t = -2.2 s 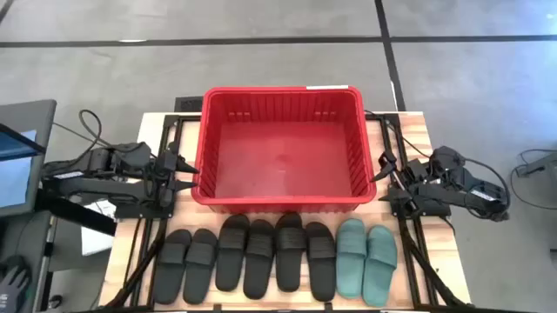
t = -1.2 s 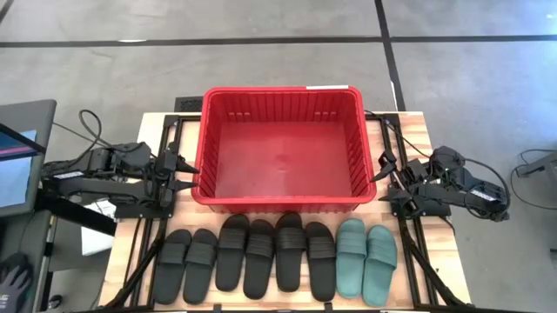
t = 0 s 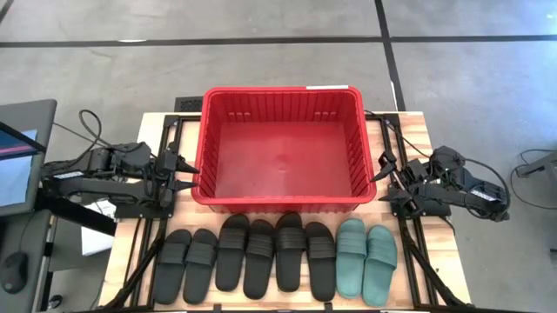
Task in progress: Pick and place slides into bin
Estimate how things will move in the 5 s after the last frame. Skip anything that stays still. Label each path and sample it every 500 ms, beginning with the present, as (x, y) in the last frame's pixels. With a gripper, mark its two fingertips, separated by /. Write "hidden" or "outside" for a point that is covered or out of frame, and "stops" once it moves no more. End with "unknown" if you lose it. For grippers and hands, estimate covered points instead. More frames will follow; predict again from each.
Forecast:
robot's left gripper: (201, 174)/(200, 185) (203, 168)/(201, 180) (209, 164)/(210, 171) (214, 158)/(215, 164) (213, 156)/(214, 162) (214, 155)/(214, 161) (214, 159)/(213, 169) (222, 162)/(221, 171) (225, 164)/(224, 173) (222, 166)/(222, 175) (220, 166)/(219, 175)
robot's right gripper: (379, 199)/(369, 182) (379, 199)/(369, 182) (377, 201)/(369, 184) (377, 201)/(368, 184) (397, 184)/(385, 168) (432, 157)/(412, 146) (394, 162)/(384, 149) (390, 154)/(380, 142) (371, 160)/(365, 147) (367, 162)/(360, 148) (359, 157)/(358, 146)

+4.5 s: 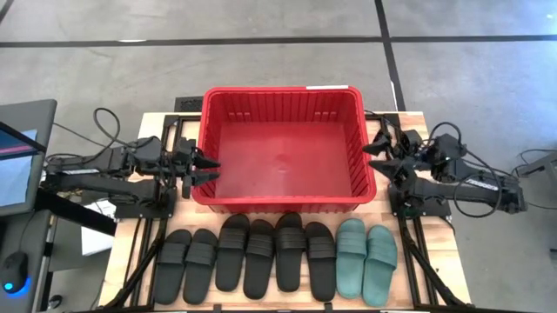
robot's right gripper: (367, 162)/(360, 148) (359, 157)/(358, 146) (365, 169)/(364, 163) (362, 197)/(361, 191) (358, 230)/(358, 224) (361, 251)/(363, 244) (376, 275)/(379, 268) (383, 283)/(385, 277) (377, 279)/(380, 273) (379, 280)/(386, 266) (376, 277)/(382, 263)

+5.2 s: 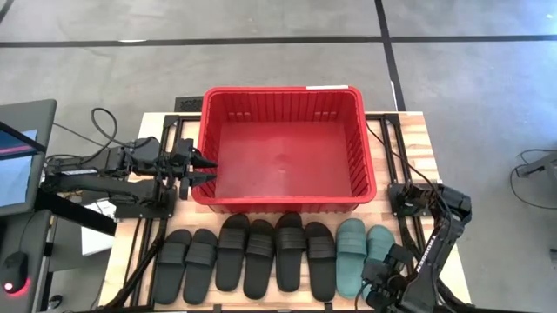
teal slide sandal: (379, 265) (379, 265) (379, 265) (379, 267) (379, 273) (381, 289) (362, 292) (341, 291) (323, 266) (317, 228) (314, 183)
robot's right gripper: (378, 277)/(384, 263) (377, 273)/(383, 260) (374, 266)/(380, 254) (380, 259)/(383, 253) (384, 262)/(384, 262) (389, 274)/(389, 274) (376, 286)/(376, 286) (345, 271)/(345, 271) (320, 246)/(320, 246) (319, 206)/(319, 206) (314, 155)/(314, 155)

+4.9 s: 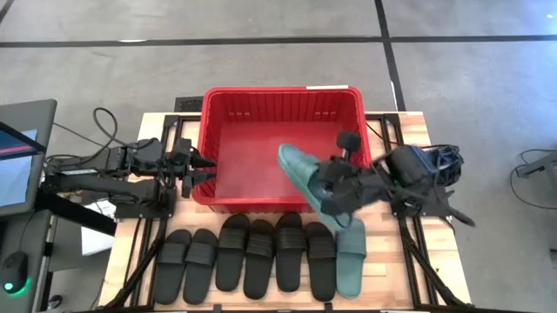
teal slide sandal: (314, 186) (315, 170) (315, 154) (317, 141) (322, 142) (327, 143) (332, 147) (328, 140) (330, 137) (331, 142) (331, 145)
robot's left gripper: (218, 164)/(219, 173) (218, 163)/(219, 172) (217, 162)/(219, 171) (217, 161)/(219, 169) (216, 157)/(219, 164) stops
robot's right gripper: (315, 165)/(315, 165) (315, 123)/(315, 123) (325, 124)/(325, 124) (313, 127)/(313, 127) (310, 125)/(310, 125) (326, 134)/(326, 134) (331, 137)/(331, 137) (327, 130)/(327, 130) (328, 128)/(328, 128) (330, 131)/(330, 131) (330, 137)/(330, 132)

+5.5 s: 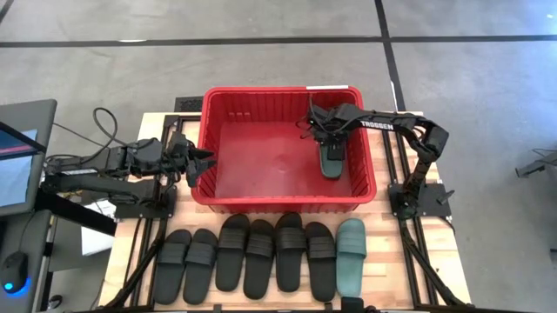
teal slide sandal: (351, 257) (351, 257) (351, 257) (351, 257) (351, 257) (351, 257) (351, 257) (351, 257) (351, 257) (354, 261) (361, 268)
robot's left gripper: (215, 154)/(219, 161) (215, 154)/(219, 161) (215, 154)/(219, 161) (216, 158)/(219, 165) (217, 181)/(215, 189) (217, 176)/(217, 184) stops
robot's right gripper: (334, 144)/(335, 132) (330, 147)/(331, 133) (332, 162)/(332, 145) (337, 209)/(337, 192) (343, 254)/(344, 236) (349, 280)/(353, 262) (350, 264)/(355, 249) (347, 256)/(353, 242) (349, 248)/(353, 241) (355, 241)/(355, 241) (363, 247)/(363, 247)

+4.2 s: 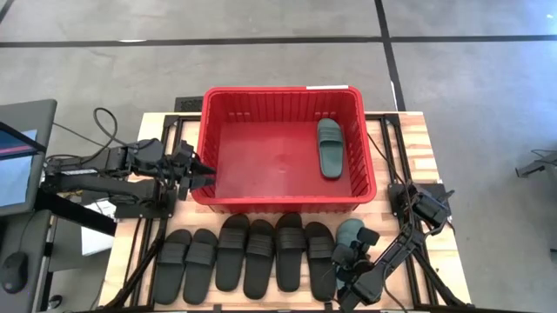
teal slide sandal: (351, 257) (357, 264) (363, 270) (365, 276) (362, 268) (349, 251) (326, 209) (312, 161) (307, 132) (304, 141) (306, 137)
robot's left gripper: (218, 173)/(218, 181) (218, 172)/(218, 180) (218, 171)/(218, 179) (218, 171)/(218, 179) (218, 169)/(218, 177) (218, 168)/(218, 176) (218, 166)/(219, 174) (217, 163)/(219, 171) (219, 160)/(222, 167) (224, 163)/(228, 170) (227, 160)/(230, 167)
robot's right gripper: (352, 243)/(352, 243) (357, 243)/(357, 243) (365, 247)/(365, 247) (360, 253)/(360, 253) (349, 248)/(349, 248) (337, 233)/(337, 233) (314, 191)/(314, 191) (314, 129)/(314, 129) (310, 111)/(310, 111) (300, 128)/(300, 128) (305, 127)/(305, 127)

